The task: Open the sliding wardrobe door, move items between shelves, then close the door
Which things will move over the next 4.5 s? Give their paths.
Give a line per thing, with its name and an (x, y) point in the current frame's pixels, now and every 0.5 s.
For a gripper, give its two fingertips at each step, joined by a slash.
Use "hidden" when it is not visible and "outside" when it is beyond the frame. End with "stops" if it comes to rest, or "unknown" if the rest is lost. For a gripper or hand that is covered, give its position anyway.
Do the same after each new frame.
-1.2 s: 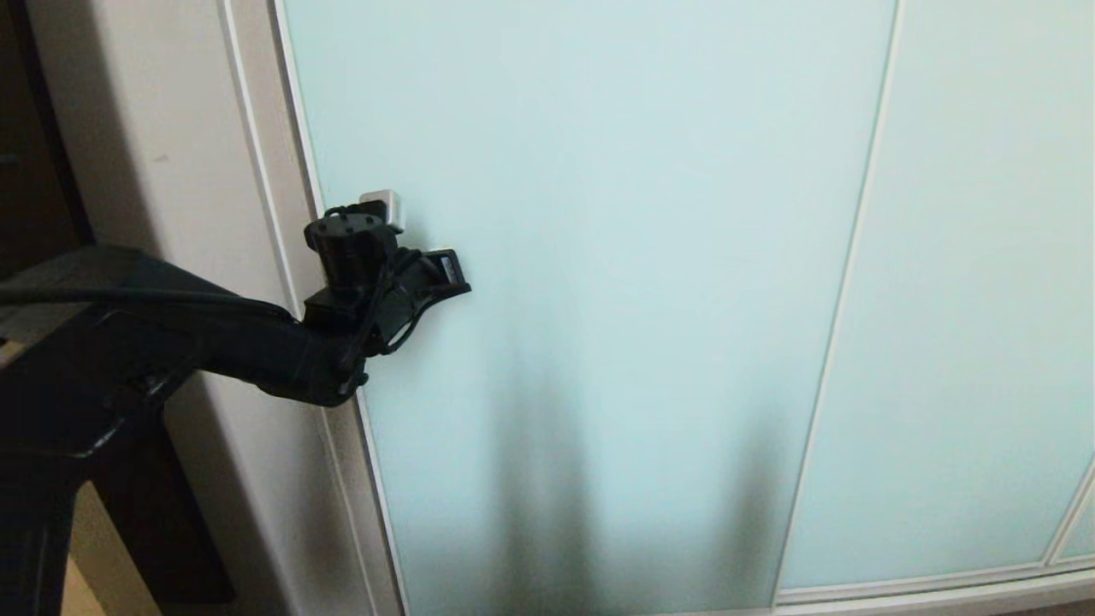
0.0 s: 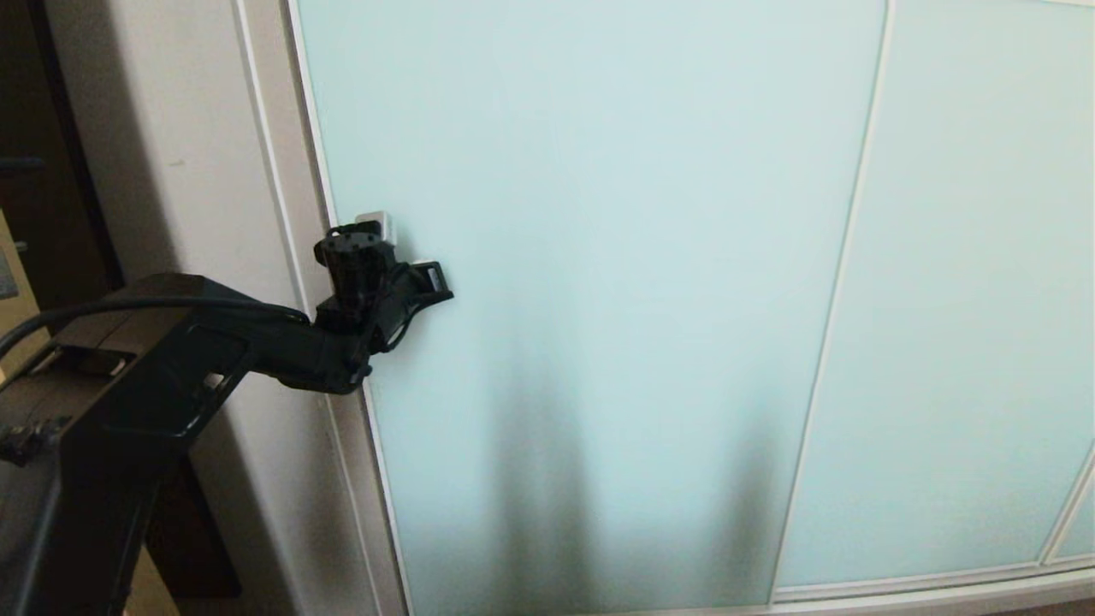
robot's left gripper: (410, 268)/(411, 268) (409, 255)/(410, 255) (402, 247)/(403, 247) (320, 190)/(321, 190) (81, 248)/(83, 247) outside outside outside stops

